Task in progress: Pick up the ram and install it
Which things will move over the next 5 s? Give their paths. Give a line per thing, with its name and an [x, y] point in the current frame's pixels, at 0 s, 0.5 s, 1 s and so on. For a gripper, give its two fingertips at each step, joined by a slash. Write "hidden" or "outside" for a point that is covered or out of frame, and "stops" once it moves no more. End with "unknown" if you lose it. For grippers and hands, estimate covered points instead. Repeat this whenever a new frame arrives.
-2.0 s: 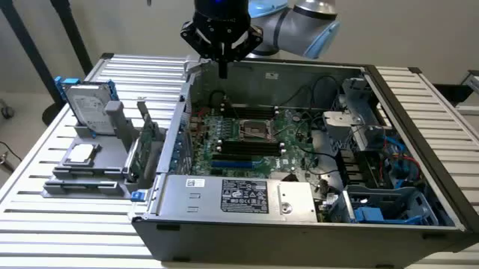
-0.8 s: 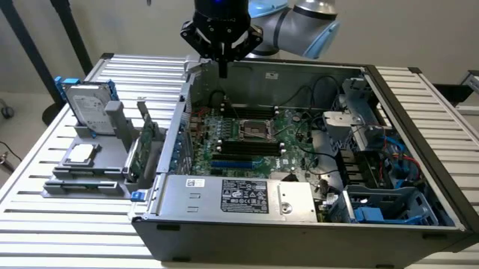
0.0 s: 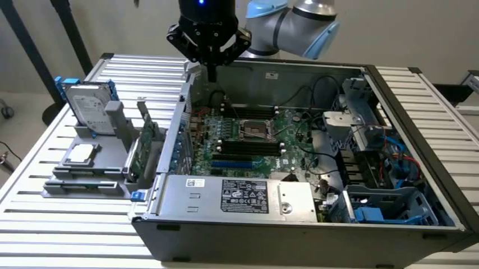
gripper: [216, 78]/[216, 78] [203, 80]/[202, 80] [190, 82]/[189, 82] [176, 84]/[176, 84] [163, 87]/[163, 87] [150, 90]/[150, 90] [137, 93]/[137, 93] [124, 96]/[123, 96] [111, 99]/[110, 99] [98, 103]/[98, 103] [91, 107]/[91, 107]

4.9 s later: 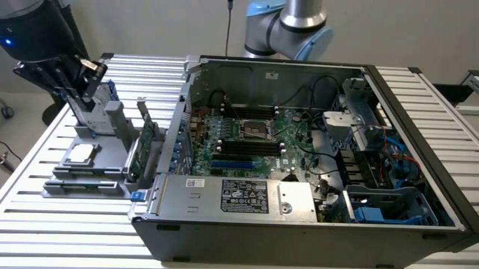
gripper: [92, 106]/[92, 106] [87, 110]/[86, 110] [82, 112]/[82, 112] [78, 114]/[78, 114] [75, 116]/[74, 116] [71, 117]/[71, 117] [67, 119]/[67, 119] [63, 121]/[63, 121] [61, 124]/[60, 123] [59, 126]/[59, 126] [58, 127]/[57, 127]

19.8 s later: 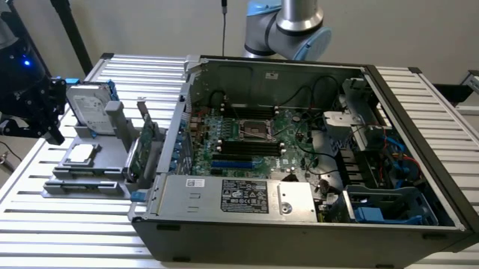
gripper: [58, 141]/[57, 141] [57, 141]/[57, 141] [56, 141]/[56, 142] [56, 141]/[56, 142] [56, 141]/[56, 142] [60, 138]/[52, 146] [63, 137]/[51, 151] [65, 141]/[53, 155] [67, 145]/[55, 158] [69, 148]/[58, 162] [71, 152]/[60, 165]

